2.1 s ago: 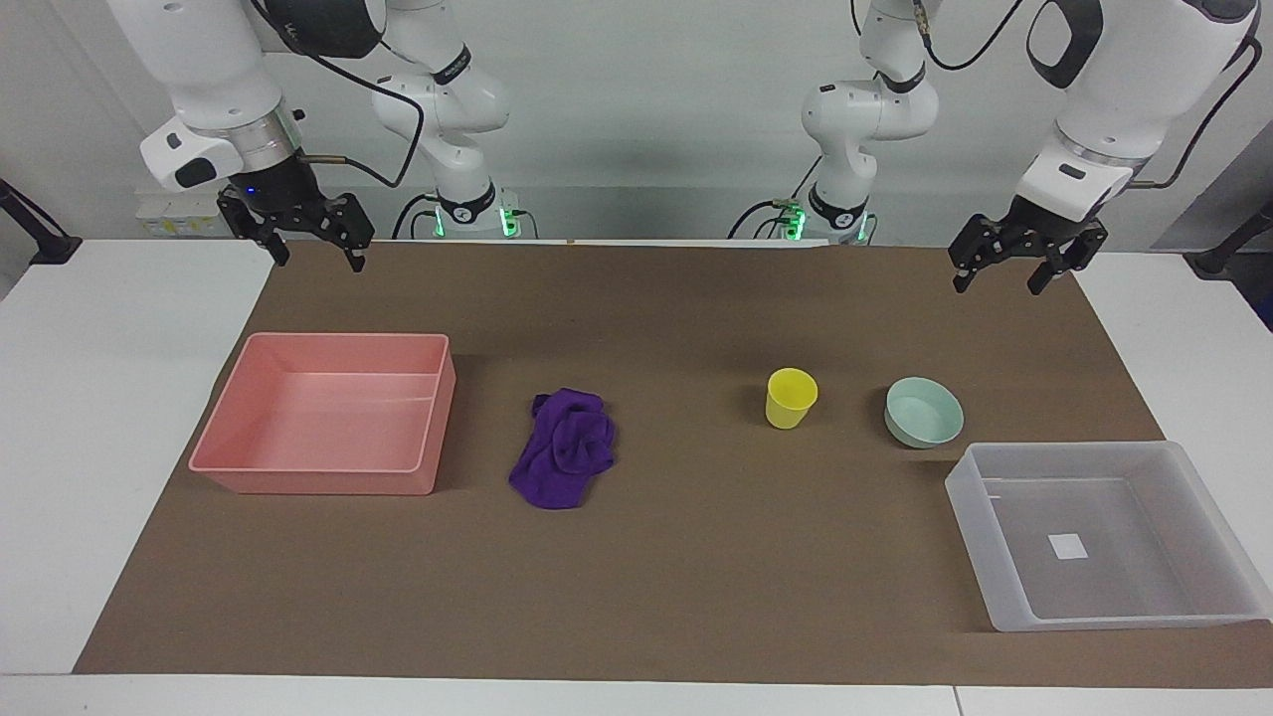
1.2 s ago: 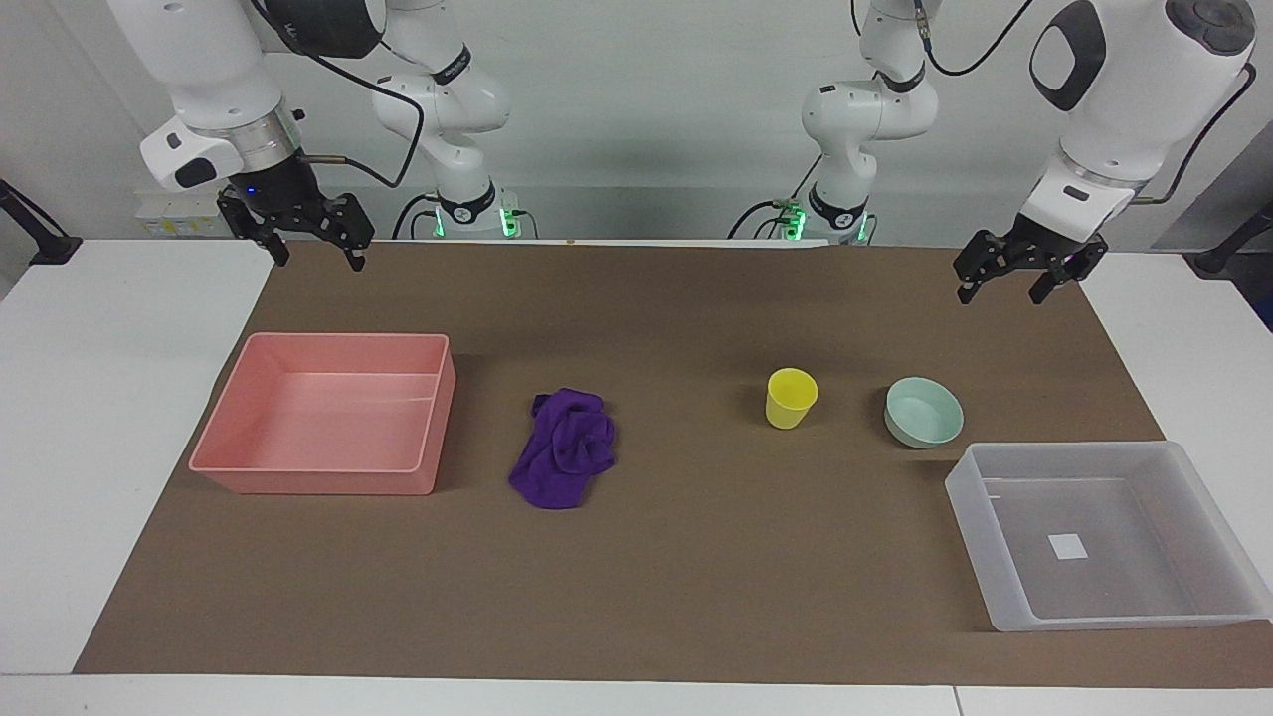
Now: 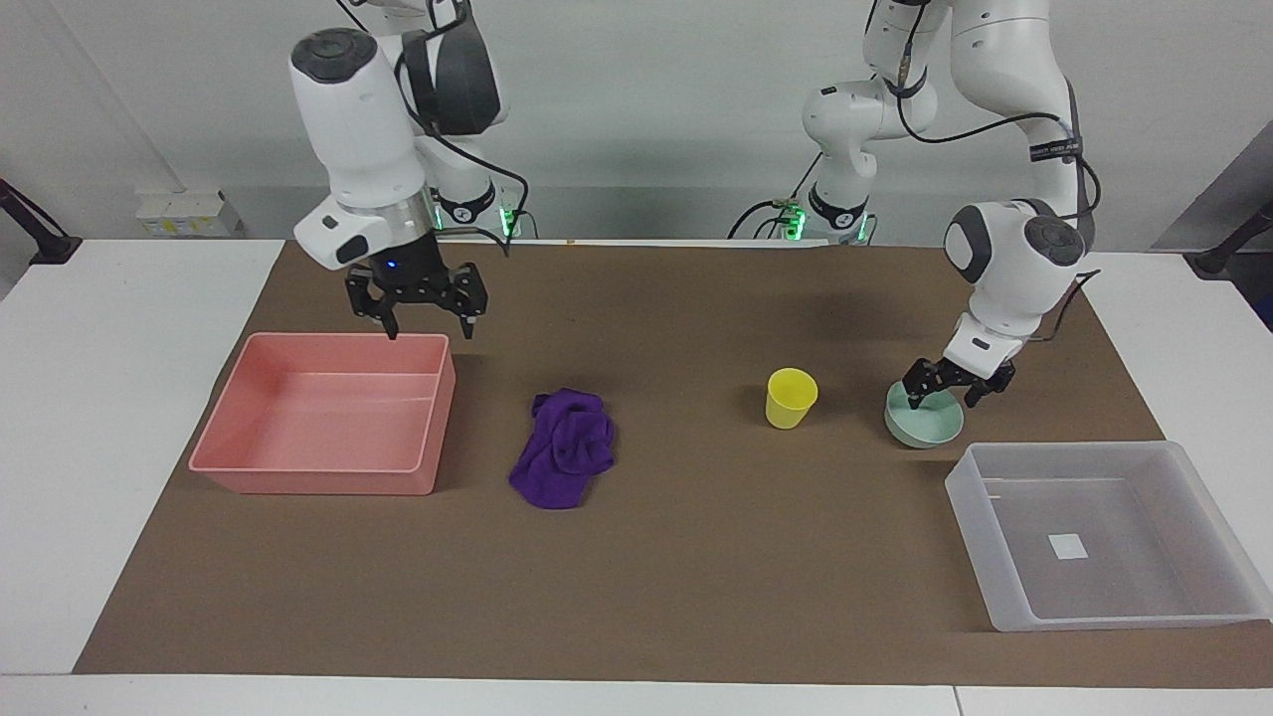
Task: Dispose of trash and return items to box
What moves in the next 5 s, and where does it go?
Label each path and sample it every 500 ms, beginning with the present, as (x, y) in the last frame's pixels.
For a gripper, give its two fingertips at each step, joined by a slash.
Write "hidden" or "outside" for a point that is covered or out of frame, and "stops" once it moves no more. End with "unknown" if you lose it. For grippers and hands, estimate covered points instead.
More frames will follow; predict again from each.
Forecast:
purple cloth: (563, 450) (563, 450) (563, 451) (563, 454) (559, 453) (544, 433) (466, 388) (358, 395) (333, 414) (347, 427) (352, 428)
pale green bowl: (923, 412) (914, 414) (924, 398) (960, 395) (1023, 456) (1063, 534) (1063, 547) stops
robot's left gripper: (916, 407)/(968, 405) (922, 411)/(939, 410) (945, 399)/(948, 399) (993, 398)/(996, 398) (1069, 462)/(1071, 462) (1099, 537)/(1101, 537) (1094, 544)/(1095, 544) (1082, 546)/(1103, 541) (1073, 512)/(1133, 505) (938, 420)/(1001, 419) (841, 412)/(900, 417)
robot's right gripper: (389, 331)/(458, 330) (518, 416)/(579, 413) (551, 437)/(605, 433) (545, 435)/(597, 431) (555, 431)/(569, 431) (541, 399)/(548, 399) (472, 346)/(480, 347) (342, 361)/(350, 361) (331, 388)/(337, 389) (342, 413)/(350, 414) (314, 401)/(361, 408)

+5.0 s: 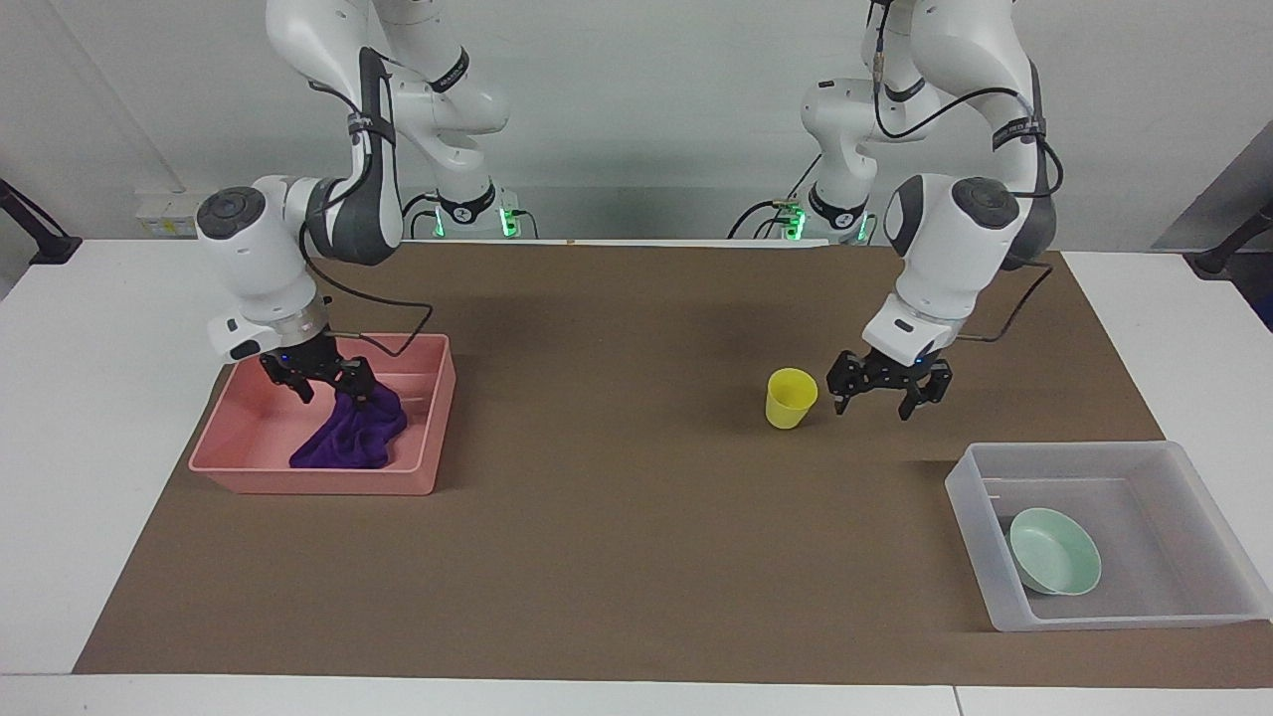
yellow cup: (790, 398) (790, 398) (794, 402) (850, 404) (989, 457) (1060, 517) (1062, 543) stops
robot's left gripper: (844, 412)/(903, 417) (802, 406)/(857, 413) (809, 411)/(820, 411) (873, 405)/(875, 405) (1023, 450)/(1025, 450) (1101, 519)/(1103, 519) (1088, 541)/(1090, 540) (1071, 541)/(1112, 534) (1004, 458)/(1072, 460) (961, 339)/(1032, 344) (983, 273)/(1056, 278)
robot's right gripper: (316, 403)/(361, 409) (312, 353)/(377, 357) (275, 291)/(346, 296) (252, 252)/(321, 260) (259, 255)/(329, 262) (267, 258)/(338, 263) (269, 257)/(340, 262) (270, 257)/(341, 262) (271, 257)/(342, 261) (267, 242)/(339, 247) (267, 243)/(339, 247)

